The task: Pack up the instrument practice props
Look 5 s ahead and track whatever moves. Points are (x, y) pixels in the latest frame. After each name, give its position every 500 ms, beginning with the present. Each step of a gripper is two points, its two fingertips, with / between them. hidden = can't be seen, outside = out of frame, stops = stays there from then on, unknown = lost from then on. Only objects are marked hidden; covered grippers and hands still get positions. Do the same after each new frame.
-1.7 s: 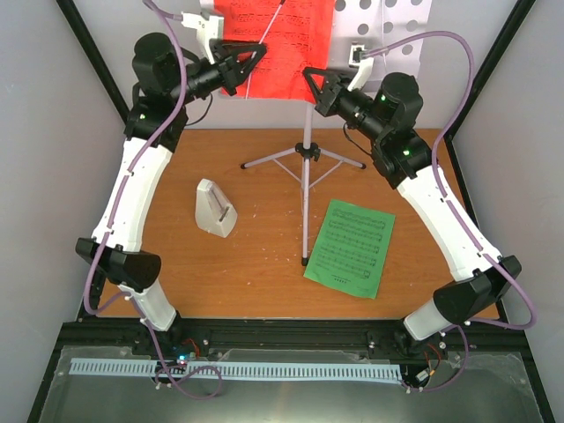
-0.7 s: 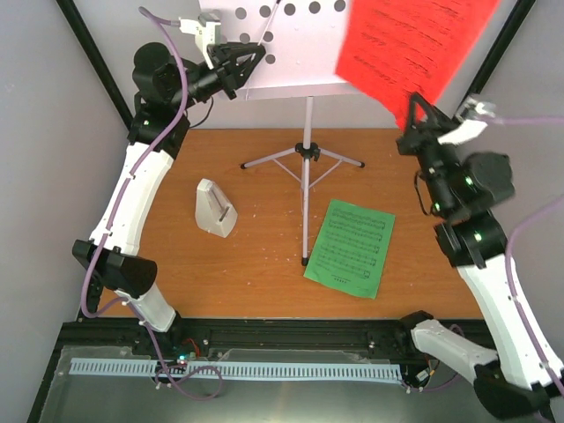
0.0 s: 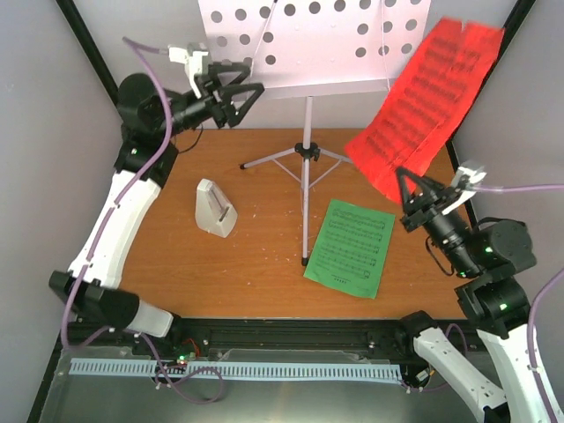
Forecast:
red sheet music: (426, 109) (382, 183) (346, 242) (351, 241) (352, 249) stops
pale pink tripod music stand: (310, 106) (310, 106) (310, 106) (310, 106) (310, 106) (310, 106) (310, 106) (311, 106) (312, 108) (312, 126) (311, 128)
robot's left gripper: (250, 70)/(263, 87) (218, 134)/(239, 152) (225, 167)/(247, 178) (242, 184)/(258, 187) (287, 192)/(305, 194) (307, 184)/(318, 187) (307, 186)/(317, 189) (310, 187)/(313, 188) (309, 189)/(312, 190) (302, 207)/(305, 210) (280, 191)/(299, 205)
robot's right gripper: (398, 167)/(399, 166) (350, 243)/(350, 243) (357, 259)/(358, 260) (360, 241)/(382, 254) (371, 214)/(395, 228) (359, 209)/(382, 222) (358, 204)/(384, 214) (354, 199)/(380, 209) (353, 174)/(379, 182) (333, 185)/(354, 185) (316, 184)/(328, 182)

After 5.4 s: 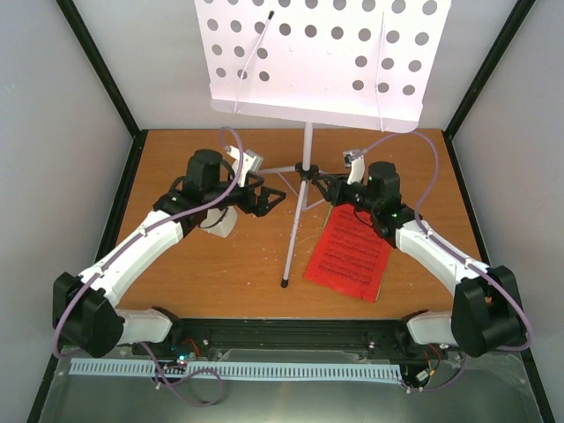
robot's left gripper: (263, 180)/(284, 195) (261, 183)/(283, 199) (259, 185)/(282, 200) (257, 185)/(280, 200) (254, 184)/(278, 199) stops
robot's right gripper: (314, 179)/(323, 178) (314, 177)/(316, 176) (319, 181)/(321, 179) (322, 186)/(335, 168) (317, 189)/(344, 181) (325, 169)/(334, 186) (325, 172)/(328, 185) (324, 173)/(326, 182) (322, 178)/(322, 179) (327, 171)/(328, 178) (322, 172)/(324, 178)

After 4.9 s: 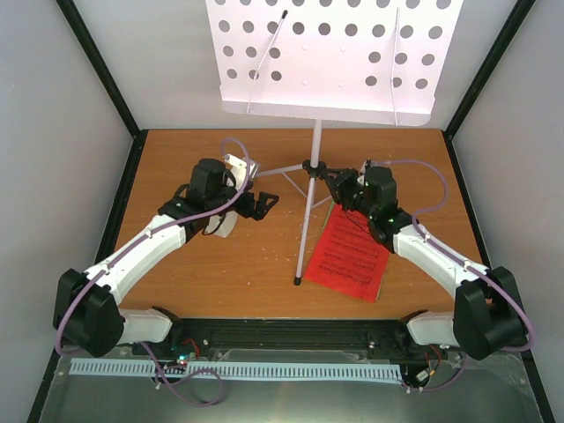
robot's left gripper: (252, 184)/(277, 198) (252, 184)/(277, 199) (253, 185)/(278, 199) (253, 186)/(278, 200) (254, 186)/(278, 200) (254, 187)/(279, 201) (254, 187)/(279, 201) (254, 187)/(279, 201) (254, 186)/(278, 201) (279, 192)/(294, 207) (304, 199)/(317, 206)
robot's right gripper: (323, 171)/(325, 177) (323, 173)/(324, 176) (326, 173)/(328, 173) (324, 171)/(327, 169) (320, 176)/(348, 156) (324, 171)/(338, 181) (325, 167)/(326, 178) (325, 168)/(325, 173) (339, 154)/(347, 162) (323, 122)/(327, 114) (314, 112)/(321, 102)

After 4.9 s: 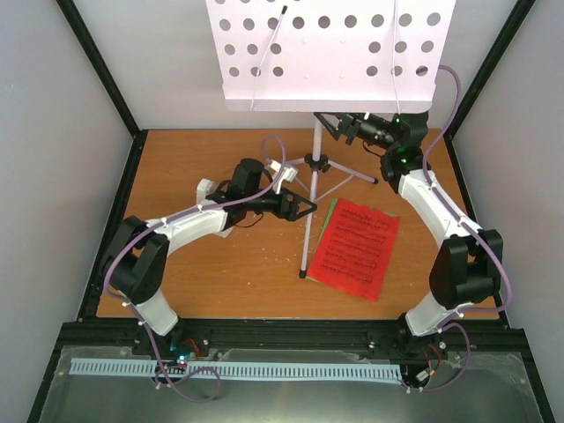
red sheet music: (354, 249) (356, 248) (356, 248) (355, 252) (360, 274) (361, 284) (355, 285) stops
green sheet music: (352, 249) (354, 248) (354, 248) (354, 251) (357, 273) (357, 284) (352, 284) stops
pale pink tripod music stand: (321, 119) (319, 117) (316, 118) (310, 122) (305, 125) (301, 128) (296, 128) (293, 130) (299, 156) (298, 184) (299, 198)
robot's left gripper: (302, 200)/(317, 208) (310, 195)/(318, 198) (310, 197)/(312, 198) (301, 197)/(303, 198) (299, 196)/(301, 199) (296, 204)/(298, 206) (292, 205)/(294, 208) (285, 205)/(288, 207) (279, 234)/(282, 235) (273, 247)/(276, 248) (273, 248)/(276, 249)
robot's right gripper: (315, 112)/(322, 102) (311, 120)/(318, 110) (313, 117)/(315, 113) (307, 131)/(309, 126) (298, 141)/(300, 137) (294, 157)/(296, 153) (289, 156)/(291, 153) (283, 152)/(285, 150) (288, 186)/(291, 186) (284, 206)/(286, 208) (287, 212)/(290, 214)

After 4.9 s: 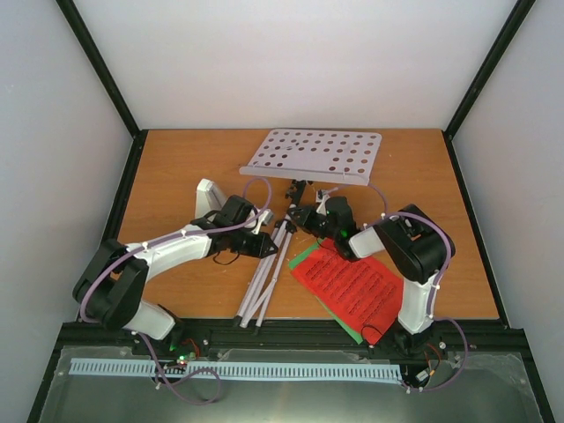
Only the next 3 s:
robot's left gripper: (273, 248)/(276, 249) (272, 243)/(275, 244) (271, 245)/(274, 245) (274, 236)/(286, 240) (271, 171)/(293, 183) (128, 156)/(156, 145) (132, 210)/(160, 198)
robot's right gripper: (287, 212)/(290, 214) (288, 214)/(295, 217) (295, 212)/(308, 217) (310, 212)/(327, 214) (320, 177)/(352, 173) (404, 162)/(437, 171) (400, 201)/(431, 208)

